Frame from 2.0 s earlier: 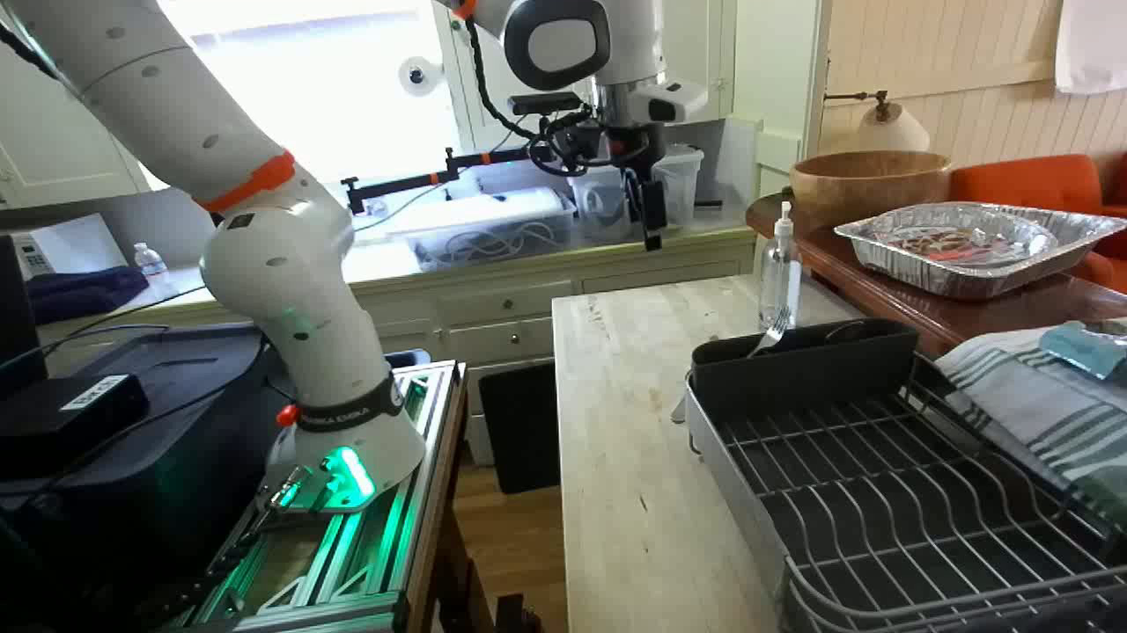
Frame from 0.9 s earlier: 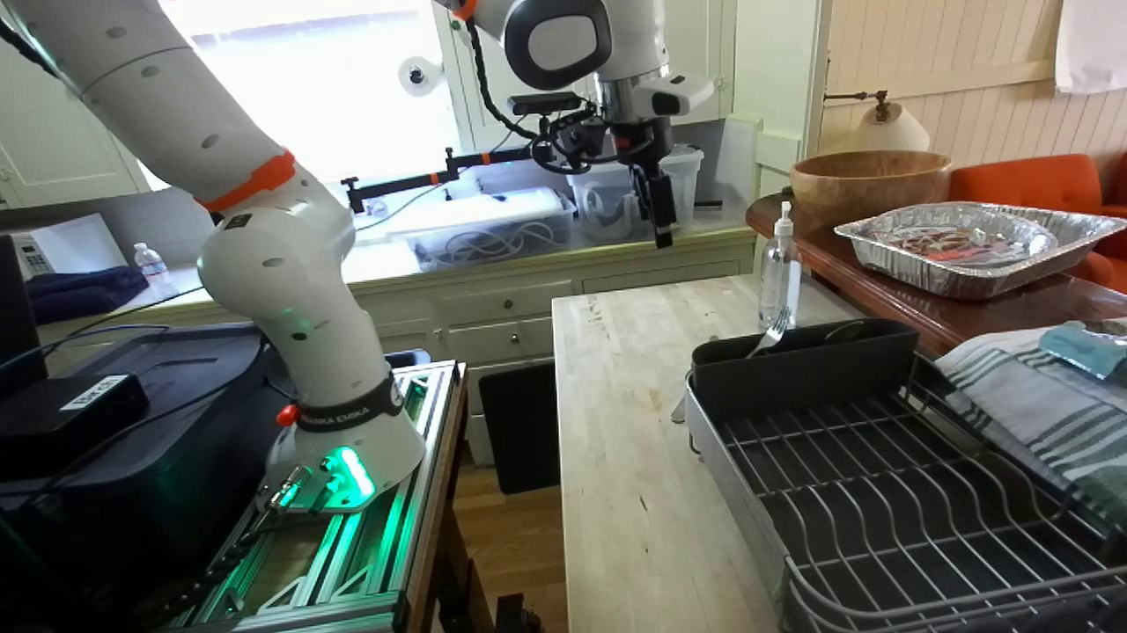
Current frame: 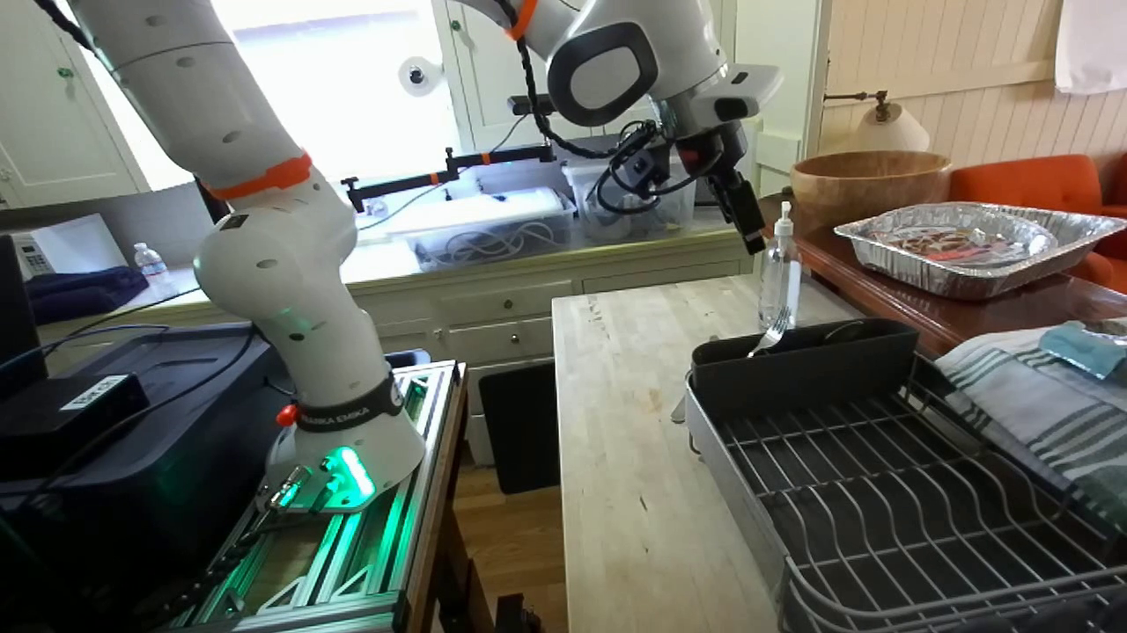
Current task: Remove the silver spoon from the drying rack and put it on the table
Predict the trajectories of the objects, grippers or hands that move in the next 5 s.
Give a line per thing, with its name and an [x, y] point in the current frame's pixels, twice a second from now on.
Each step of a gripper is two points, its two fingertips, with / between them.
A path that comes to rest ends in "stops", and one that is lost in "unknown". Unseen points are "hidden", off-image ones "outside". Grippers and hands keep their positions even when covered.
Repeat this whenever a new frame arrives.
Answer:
gripper: [757, 251]/[734, 223] [796, 276]/[771, 245] [825, 300]/[799, 267] [845, 319]/[819, 284] [855, 334]/[829, 300] [853, 329]/[842, 314] [857, 310]/[856, 309] [862, 311]/[854, 301] [855, 325]/[843, 293] [828, 336]/[827, 301] [824, 331]/[825, 318]

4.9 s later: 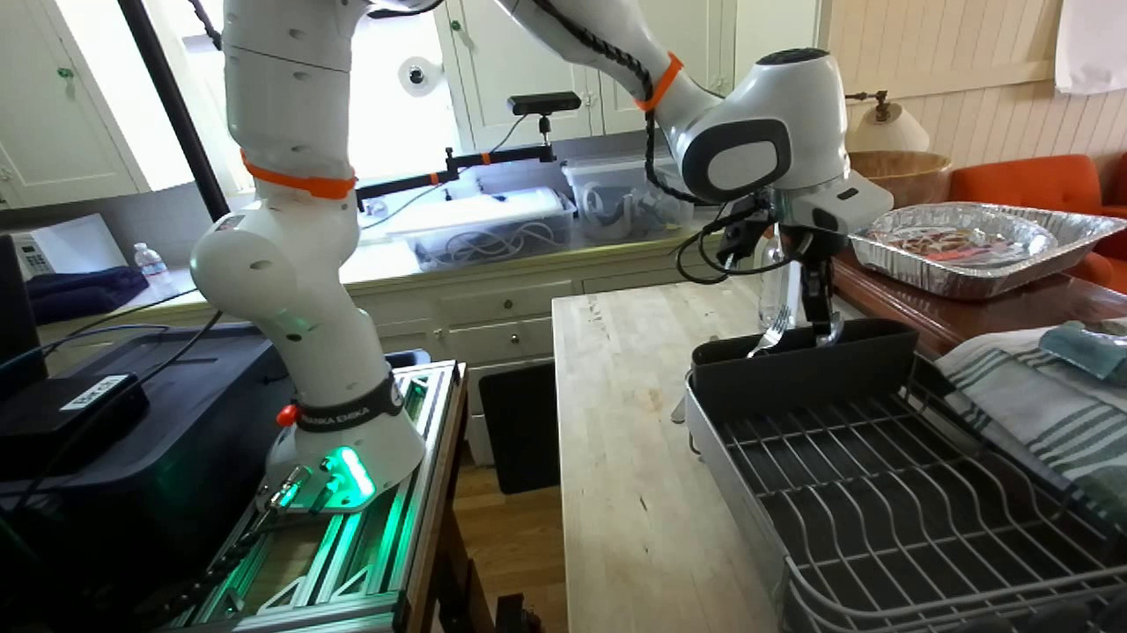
silver spoon: [810, 362] [812, 357] [814, 352] [819, 324] [825, 280] [785, 253] [759, 239] [740, 247] [706, 262] [672, 280] [659, 316]
gripper: [823, 334]/[824, 315] [828, 325]/[828, 321] [833, 313]/[832, 312] [839, 284]/[838, 282] [832, 235]/[831, 234] [792, 207]/[791, 207] [752, 200]/[750, 200] [739, 205]/[737, 206] [703, 229]/[702, 229] [672, 248]/[671, 249] [662, 283]/[660, 283]

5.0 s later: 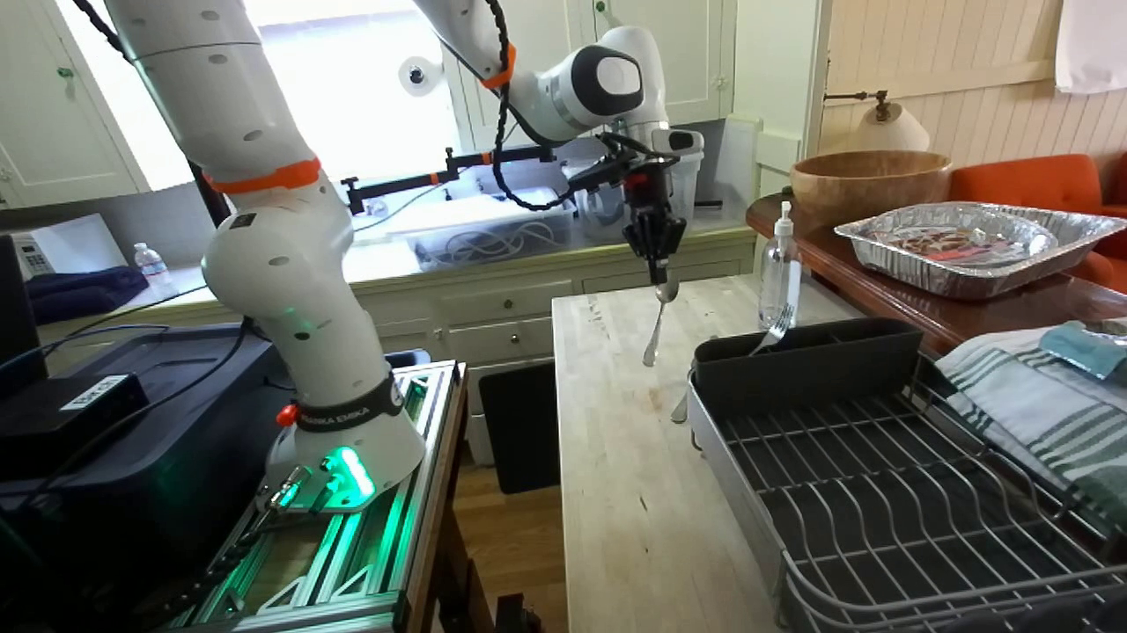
silver spoon: [659, 316] [660, 340] [662, 362] [666, 373] [671, 380] [675, 387] stops
gripper: [662, 283]/[660, 283] [662, 309]/[661, 309] [665, 329]/[664, 328] [670, 342]/[669, 342] [681, 352]/[679, 351] [686, 360]/[684, 359] [687, 364]/[686, 363] [696, 369]/[678, 364] [710, 359]/[674, 350] [718, 333]/[687, 325] [724, 292]/[699, 283]

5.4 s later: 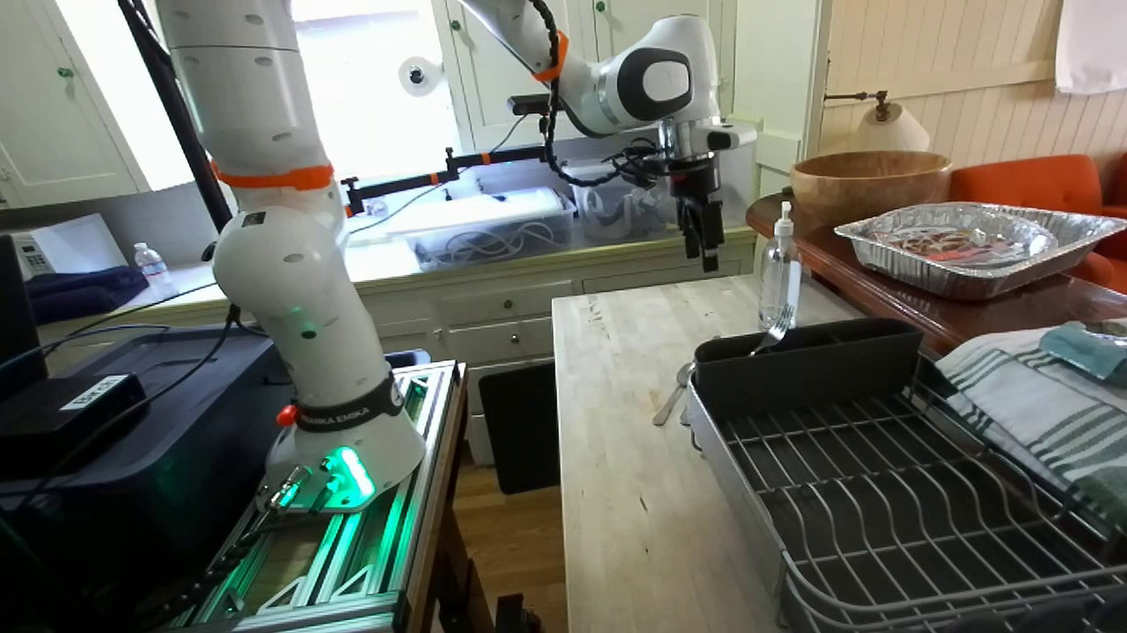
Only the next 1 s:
gripper: [713, 270]/[695, 259] [702, 244]/[691, 230] [701, 230]/[690, 216]

